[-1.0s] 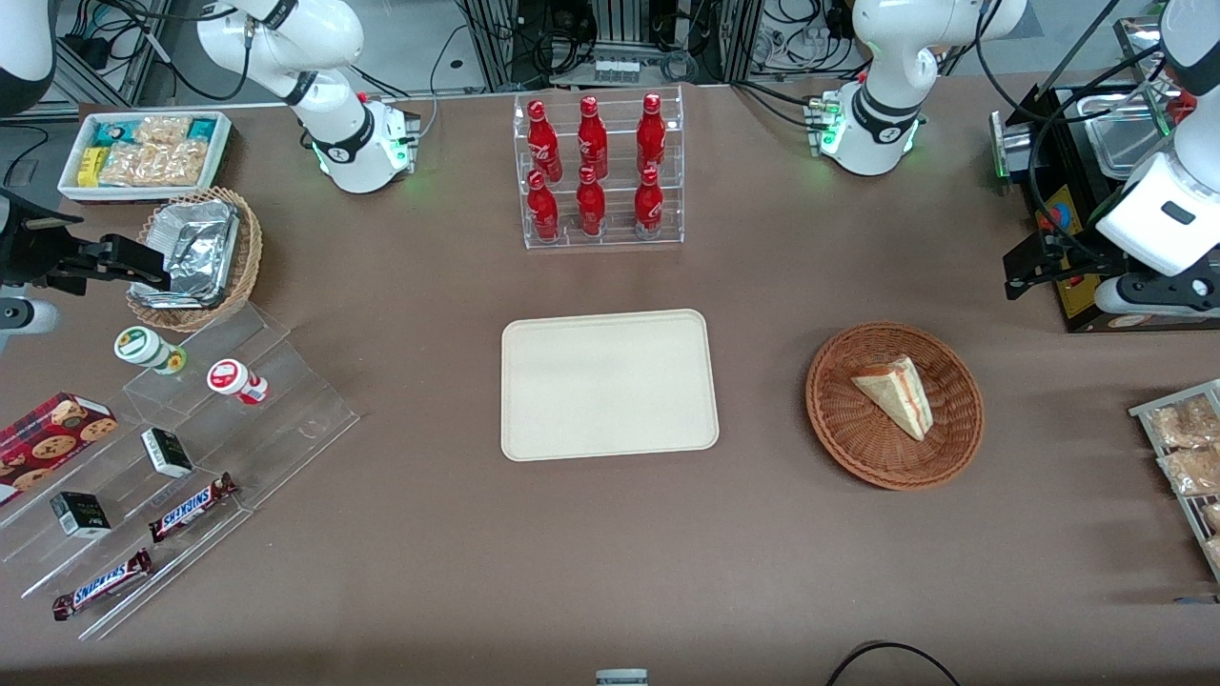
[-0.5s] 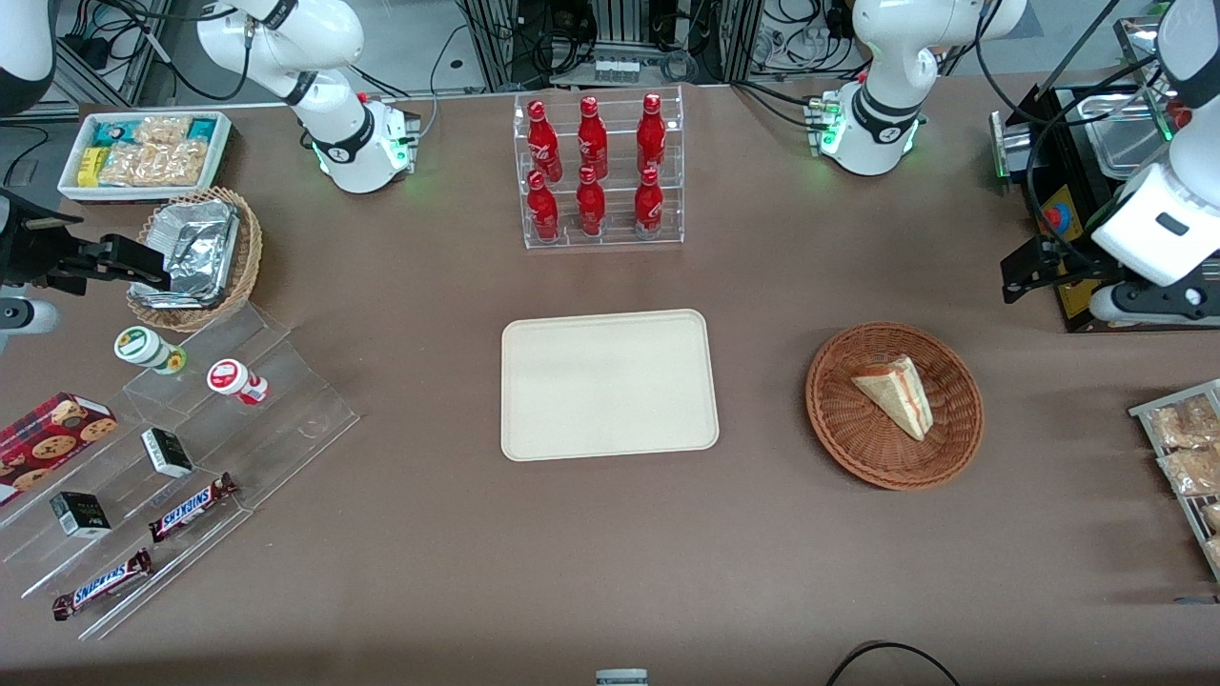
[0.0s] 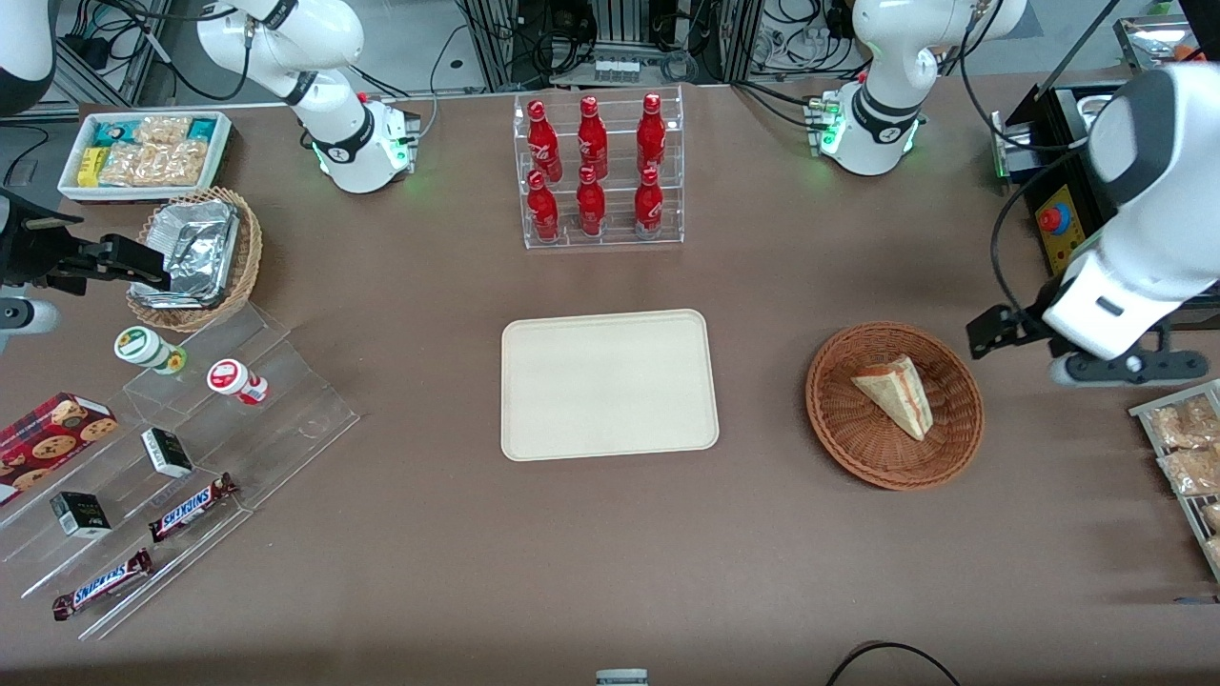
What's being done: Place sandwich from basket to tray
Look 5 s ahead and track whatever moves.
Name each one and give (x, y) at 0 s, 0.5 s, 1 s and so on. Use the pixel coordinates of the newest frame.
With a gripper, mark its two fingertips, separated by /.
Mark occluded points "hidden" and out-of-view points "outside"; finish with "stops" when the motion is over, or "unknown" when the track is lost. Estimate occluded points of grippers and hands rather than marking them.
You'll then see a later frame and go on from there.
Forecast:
triangular sandwich: (898, 394) (898, 394) (898, 394) (898, 397) (898, 400) (894, 406) (890, 413) (874, 416) (822, 390) (716, 384) (648, 393)
gripper: (976, 353)/(1047, 350) (934, 380)/(991, 366) (912, 388)/(960, 367) (890, 390)/(935, 369) (881, 385)/(925, 365) (874, 385)/(916, 365) (881, 386)/(906, 373) (869, 396)/(882, 391) (819, 361)/(830, 359) (699, 342)/(710, 342) (632, 360)/(642, 360)

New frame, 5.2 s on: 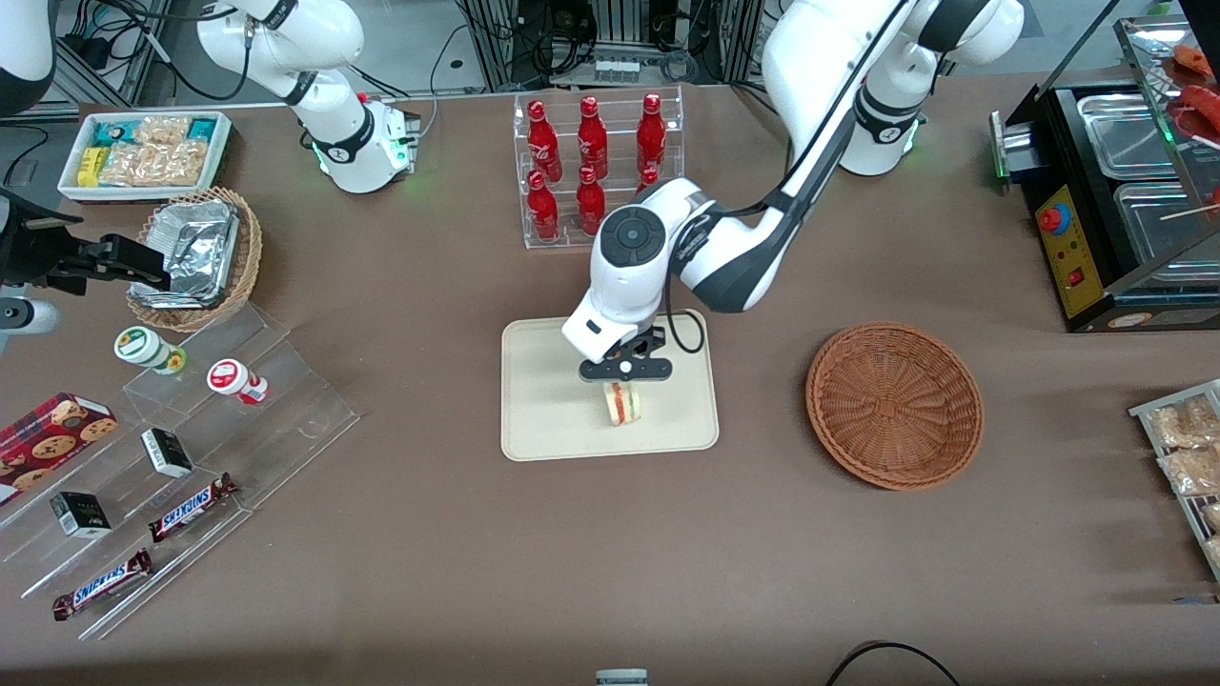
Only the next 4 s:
gripper: (614, 360)/(623, 359) (602, 364)/(610, 364) (607, 361)/(616, 362) (593, 361)/(627, 363) (582, 345)/(638, 342) (650, 343)/(712, 330) (772, 329)/(842, 317) (872, 310)/(946, 304) (938, 293)/(1016, 293)

